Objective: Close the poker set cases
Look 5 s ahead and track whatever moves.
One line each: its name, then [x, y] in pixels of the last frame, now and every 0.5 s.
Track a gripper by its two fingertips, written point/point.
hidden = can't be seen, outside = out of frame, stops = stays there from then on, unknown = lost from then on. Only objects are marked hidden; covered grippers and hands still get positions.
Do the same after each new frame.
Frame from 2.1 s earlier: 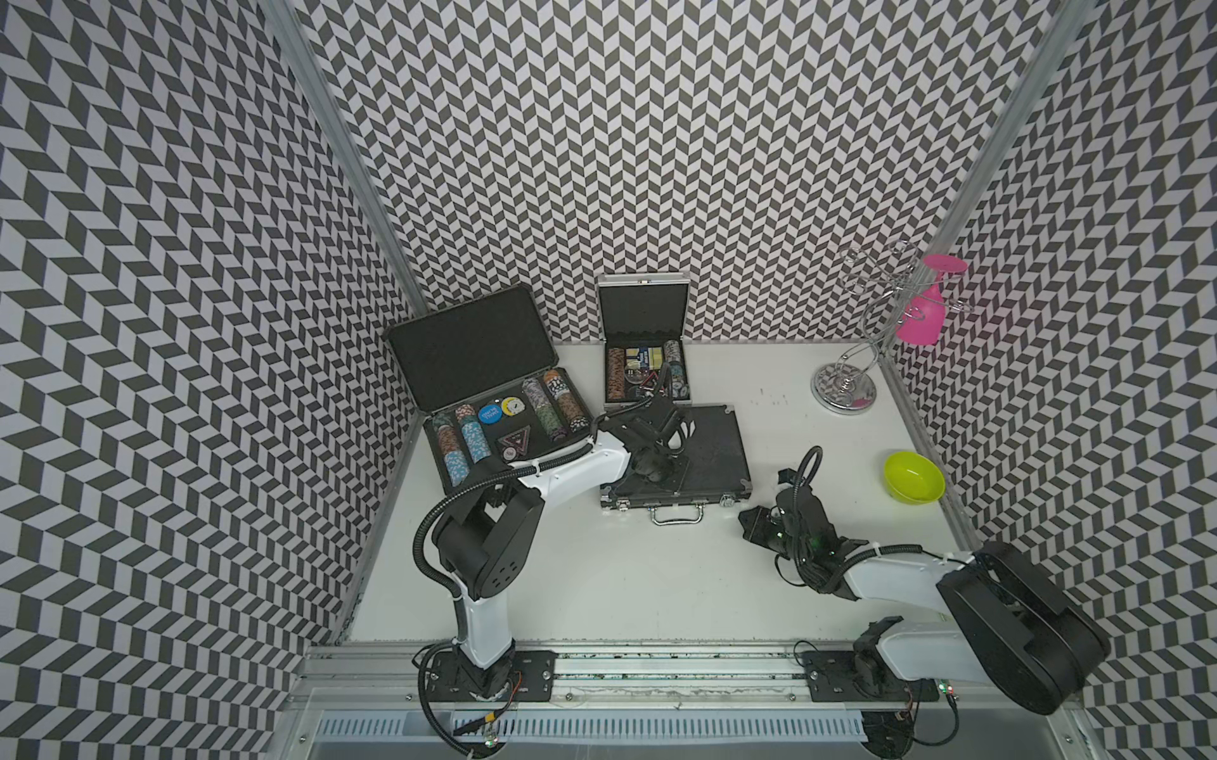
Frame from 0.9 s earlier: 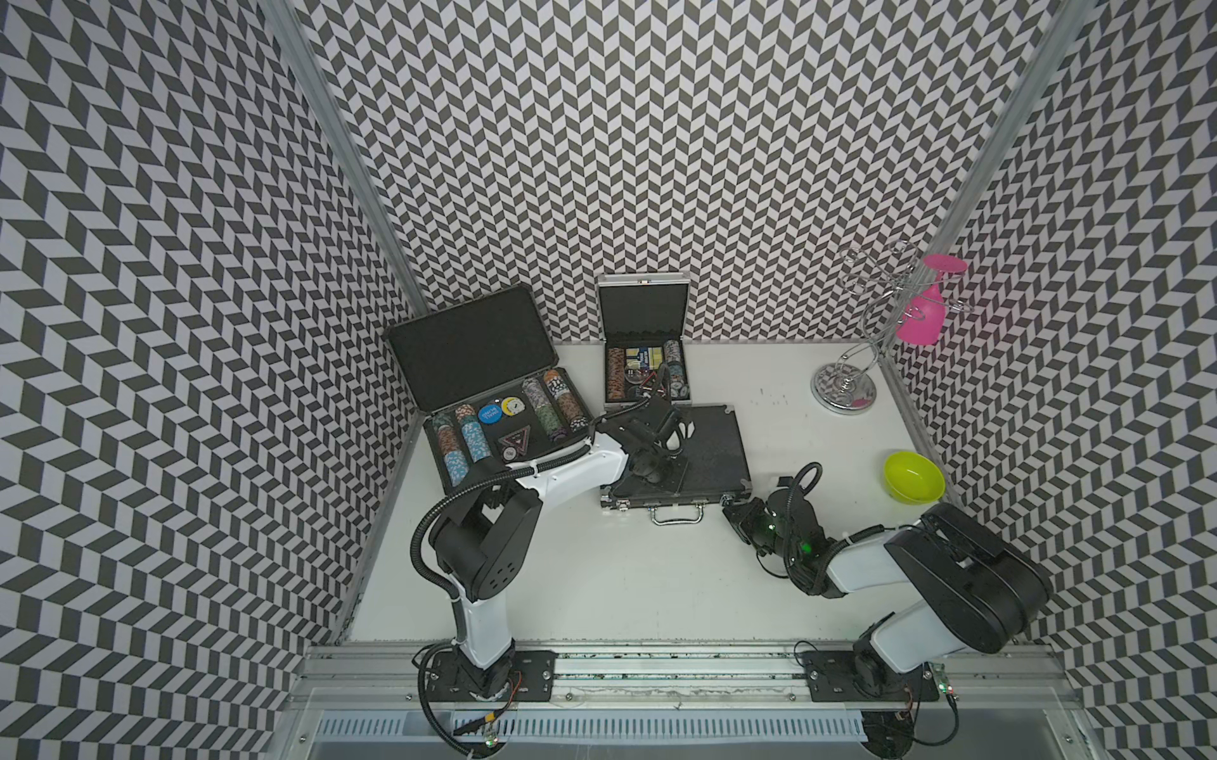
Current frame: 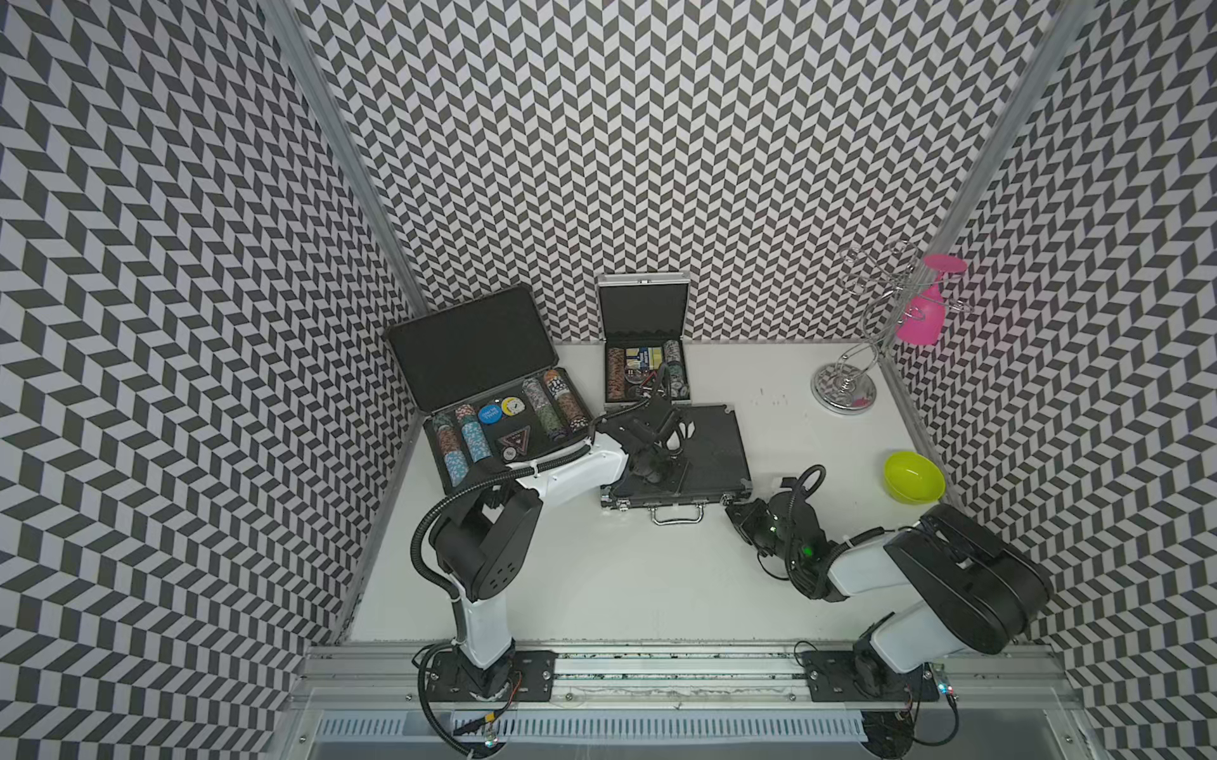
robot's left gripper: [682, 482]/[683, 482] [683, 483]/[684, 483] [657, 472]/[657, 472] [599, 489]/[619, 489] [595, 495]/[609, 494] [592, 494]/[608, 493] [590, 496]/[609, 492] [604, 517]/[622, 513] [605, 514]/[620, 511] [607, 513]/[620, 511] [600, 523]/[606, 522]
robot's right gripper: [728, 506]/[730, 509] [739, 483]/[745, 487] [698, 441]/[712, 442] [639, 466]/[656, 461] [624, 481]/[636, 475] [620, 477]/[624, 475] [615, 480]/[618, 479] stops

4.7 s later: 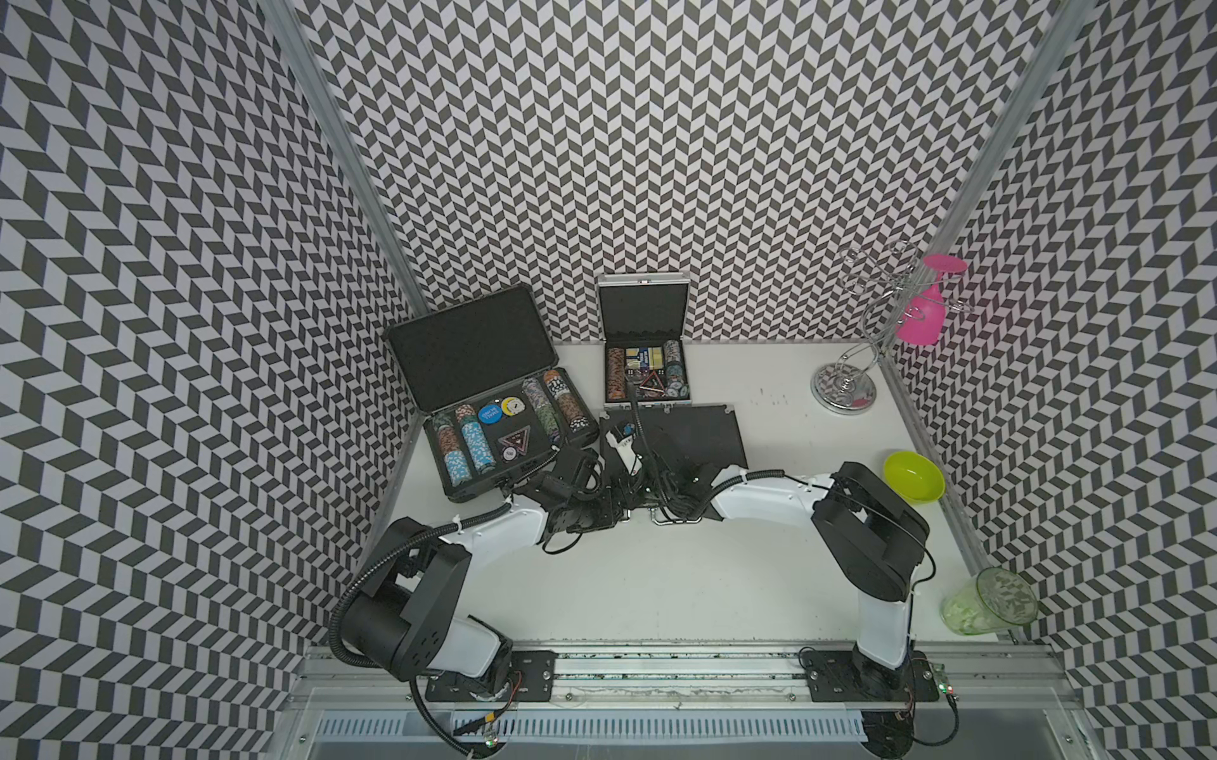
robot's left gripper: [611, 514]/[620, 512] [601, 515]/[607, 514] [616, 519]/[616, 519] [616, 520]/[616, 520] [619, 521]/[619, 520] [622, 521]/[622, 520] [635, 526]/[635, 526] [633, 518]/[633, 518] [630, 518]/[630, 517] [625, 519]/[626, 518] [614, 521]/[614, 520]

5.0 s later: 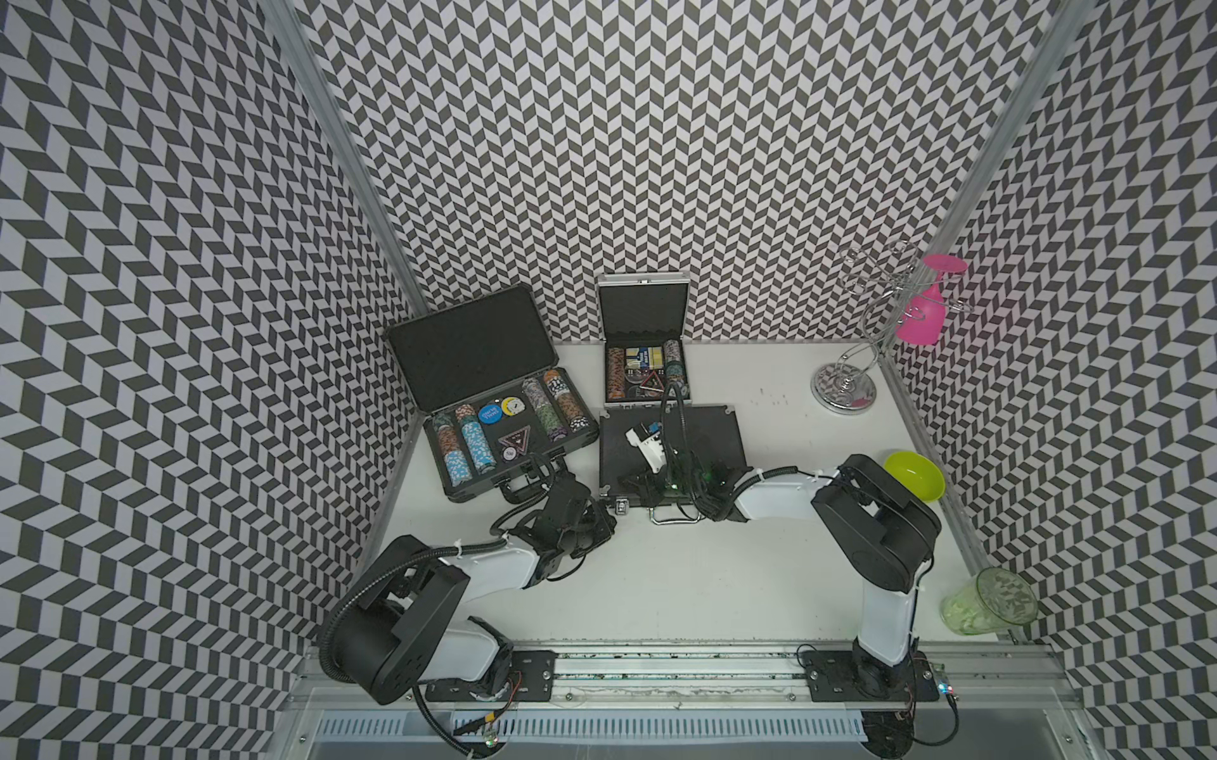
robot's left gripper: [614, 521]/[614, 520] [615, 518]/[615, 518] [618, 517]/[618, 517] [628, 518]/[629, 518] [627, 517]/[628, 517] [629, 518]/[630, 517] [602, 460]/[603, 460] [604, 468]/[605, 468] stops
robot's right gripper: [621, 486]/[622, 485] [621, 486]/[622, 485] [621, 487]/[622, 486] [621, 487]/[622, 486] [621, 487]/[622, 486] [621, 488]/[622, 487] [621, 486]/[622, 485] [624, 484]/[625, 484] [649, 478]/[652, 476] [637, 483]/[638, 482] [624, 489]/[625, 487]

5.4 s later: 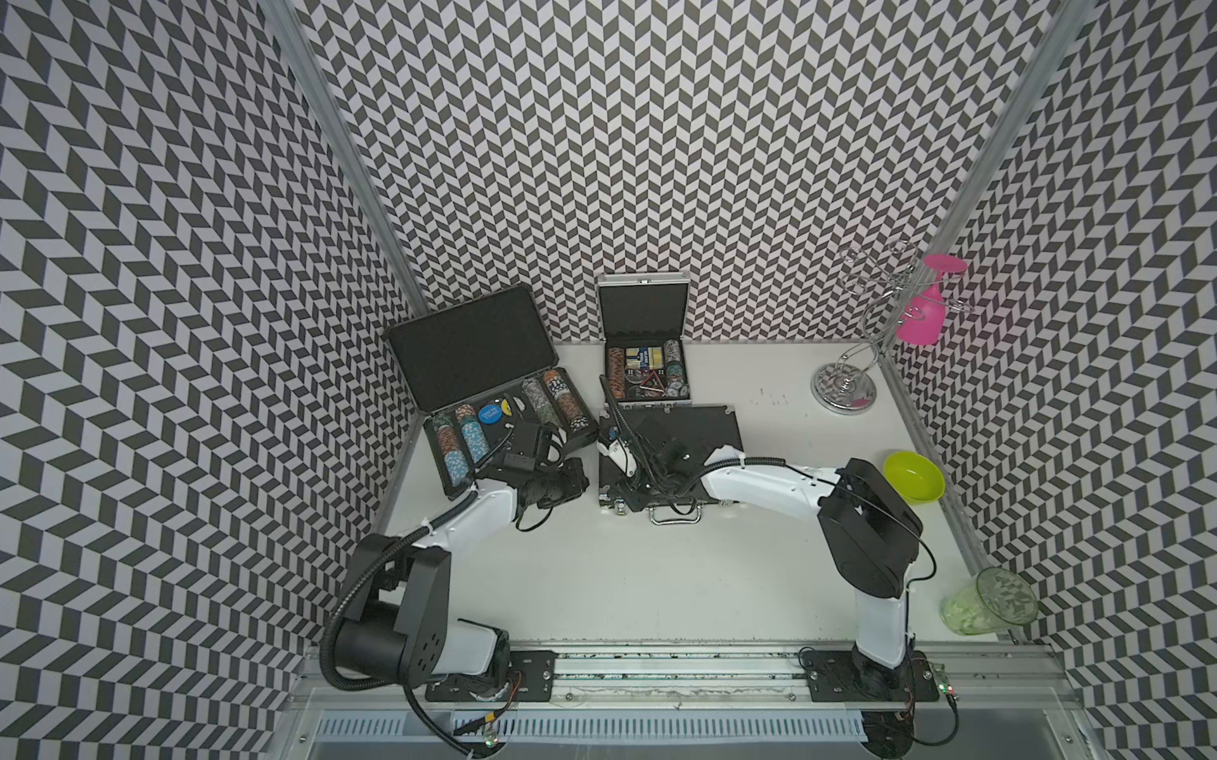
robot's left gripper: [588, 482]/[589, 482] [611, 529]/[611, 528] [618, 520]/[618, 520] [616, 517]/[617, 516] [617, 519]/[617, 519] [620, 521]/[621, 521] [631, 517]/[632, 517] [624, 513]/[625, 513] [630, 516]/[631, 515] [611, 518]/[611, 517] [616, 519]/[617, 519]

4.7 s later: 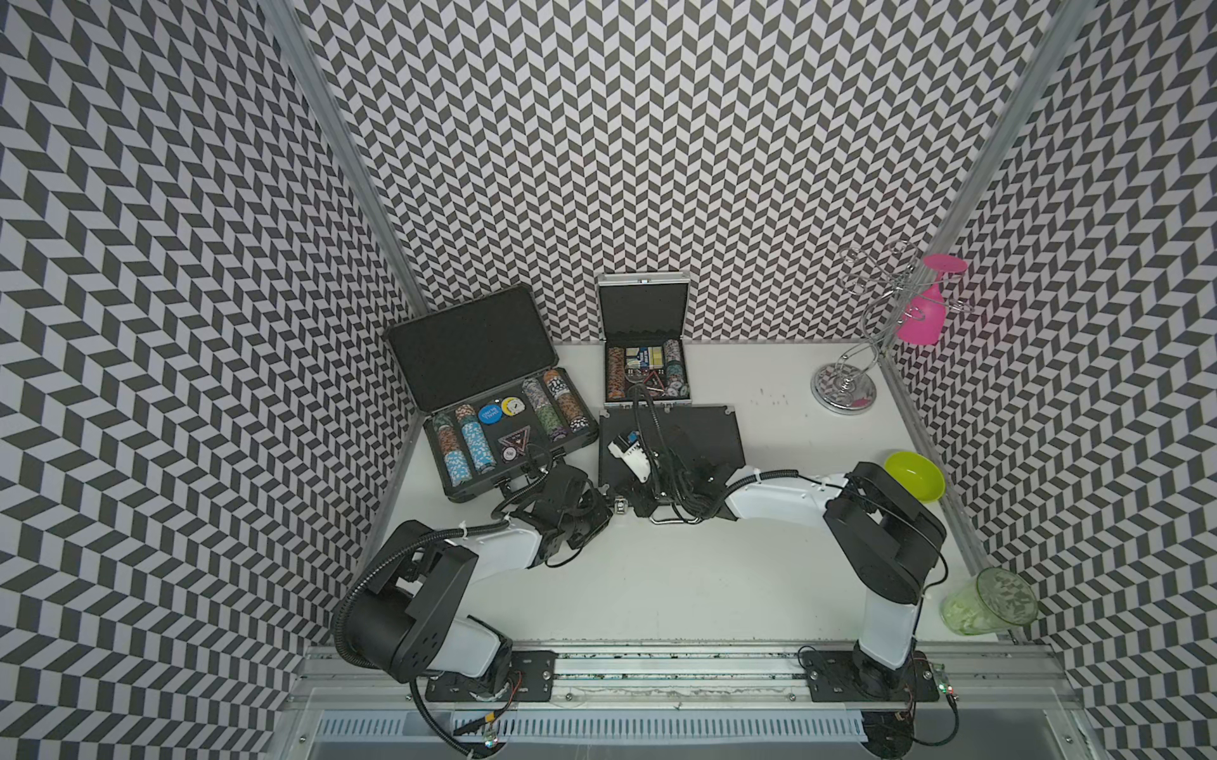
robot's left gripper: [611, 514]/[612, 513] [613, 513]/[620, 507] [585, 515]/[614, 506] [587, 503]/[615, 507] [611, 498]/[635, 510] [615, 509]/[642, 525] [615, 508]/[635, 517] [618, 505]/[640, 516] [619, 505]/[642, 516] [616, 500]/[654, 519] [616, 499]/[653, 517]
robot's right gripper: [617, 497]/[619, 496] [617, 498]/[619, 496] [618, 497]/[619, 495] [622, 497]/[623, 496] [638, 498]/[639, 497] [646, 497]/[648, 496] stops

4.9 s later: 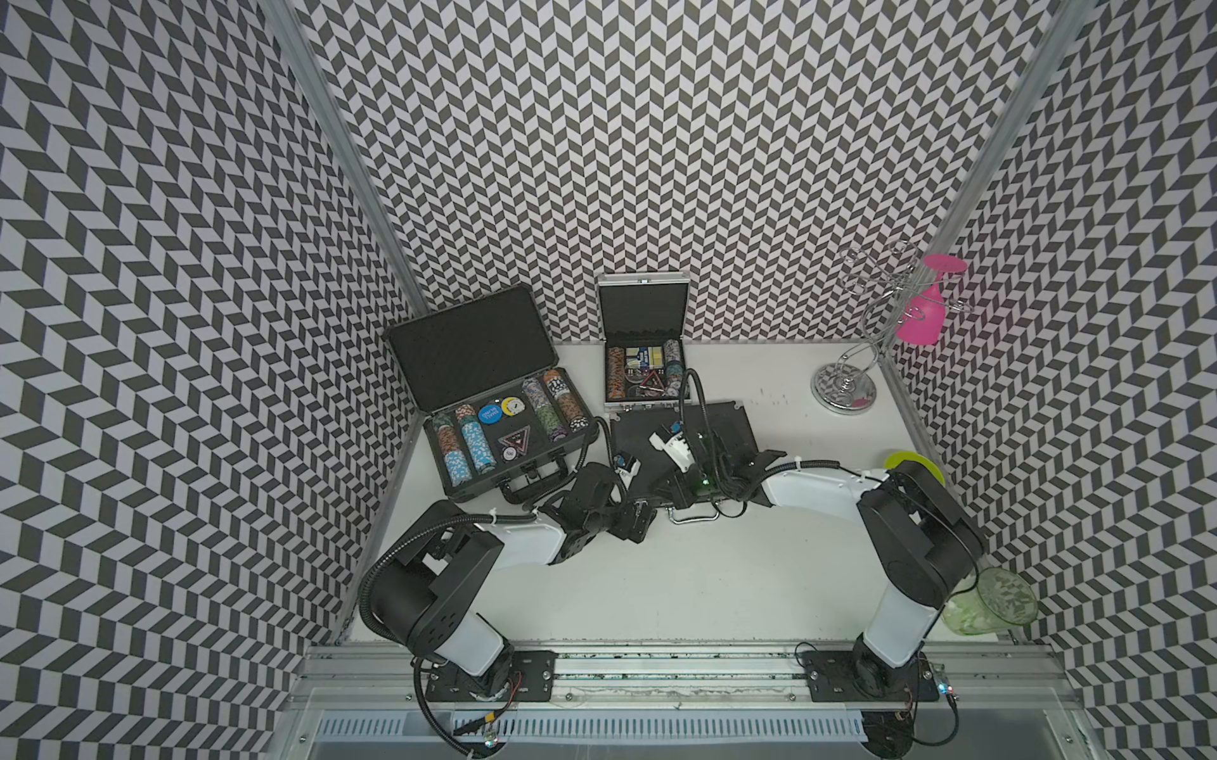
robot's left gripper: [618, 496]/[655, 514] [612, 507]/[647, 520] [615, 509]/[648, 522] [614, 503]/[643, 512] [614, 507]/[645, 516] [616, 512]/[644, 519] [606, 523]/[637, 531] [602, 516]/[633, 523] [604, 511]/[636, 518] [605, 521]/[637, 530] [612, 514]/[641, 522]
robot's right gripper: [655, 493]/[656, 493] [666, 485]/[667, 484] [668, 483]/[669, 483] stops

